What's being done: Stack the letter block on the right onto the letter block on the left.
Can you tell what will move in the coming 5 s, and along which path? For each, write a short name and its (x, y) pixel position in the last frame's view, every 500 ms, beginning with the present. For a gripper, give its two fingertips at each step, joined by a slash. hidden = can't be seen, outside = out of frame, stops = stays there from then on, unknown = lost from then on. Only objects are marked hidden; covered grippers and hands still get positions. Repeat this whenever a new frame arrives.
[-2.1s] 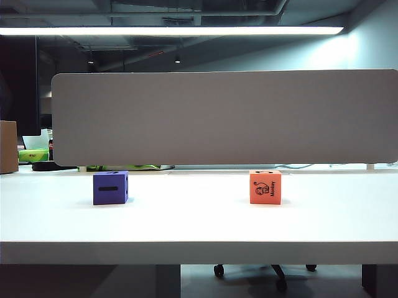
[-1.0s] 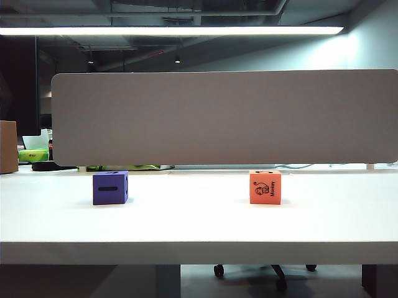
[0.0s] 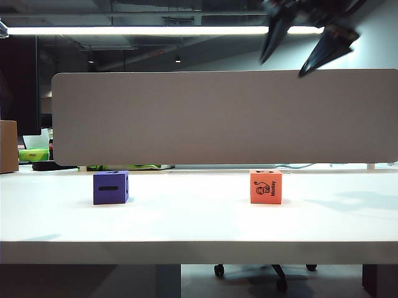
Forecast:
orange letter block: (266, 188) (266, 188) (266, 188) (261, 186) (245, 179) (169, 124) (133, 127) (119, 141) (116, 149) (111, 154) (110, 154)
robot's left gripper: (3, 22)/(3, 22) (3, 24)/(3, 24) (3, 24)/(3, 24) (3, 24)/(3, 24) (3, 24)/(3, 24) outside outside outside outside stops
robot's right gripper: (263, 63)/(299, 76) (250, 111)/(289, 118) (239, 152)/(279, 158) (242, 177)/(284, 181) (239, 173)/(256, 177) (160, 101)/(177, 108) (115, 114)/(136, 121) (110, 128)/(131, 134) (102, 141)/(127, 148) (96, 147)/(135, 156) (96, 145)/(138, 154)

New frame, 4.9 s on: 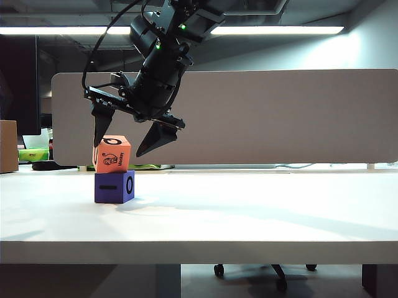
orange letter block: (112, 154) (98, 154) (102, 199) (102, 199) (102, 199) (102, 199) (105, 197) (109, 194) (119, 194) (134, 195) (133, 197)
robot's right gripper: (94, 146)/(137, 156) (102, 133)/(144, 141) (113, 138)/(154, 145) (116, 134)/(155, 137) (94, 144)/(140, 152) (81, 171)/(132, 178) (72, 175)/(127, 180) (86, 180)/(134, 181) (94, 178)/(124, 180) (104, 192)/(161, 186) (114, 191)/(161, 184)

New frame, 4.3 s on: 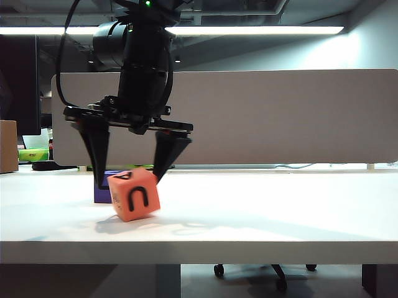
orange letter block: (134, 194) (133, 196) (133, 198) (132, 199) (136, 189) (150, 161) (154, 139) (139, 135) (120, 139) (121, 147) (118, 156)
robot's right gripper: (98, 190)/(153, 187) (112, 192)/(163, 185) (117, 187)/(150, 184) (116, 188)/(147, 185) (116, 181)/(147, 179) (126, 136)/(154, 137) (145, 130)/(169, 131) (128, 113)/(152, 116) (111, 132)/(136, 134) (111, 134)/(136, 135) (107, 143)/(142, 143)

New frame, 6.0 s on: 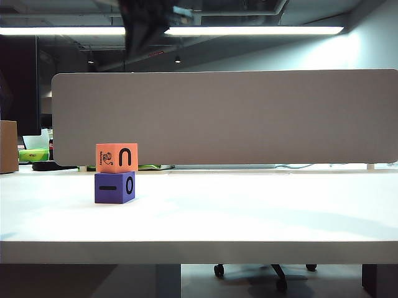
robot's right gripper: (130, 59)/(131, 59) outside outside outside outside outside outside outside outside outside outside

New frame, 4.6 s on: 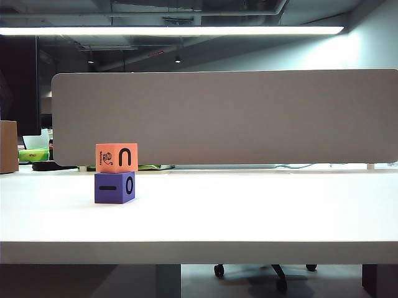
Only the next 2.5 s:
robot's right gripper: outside (331, 10)/(332, 10) (371, 71)/(372, 71) outside outside outside

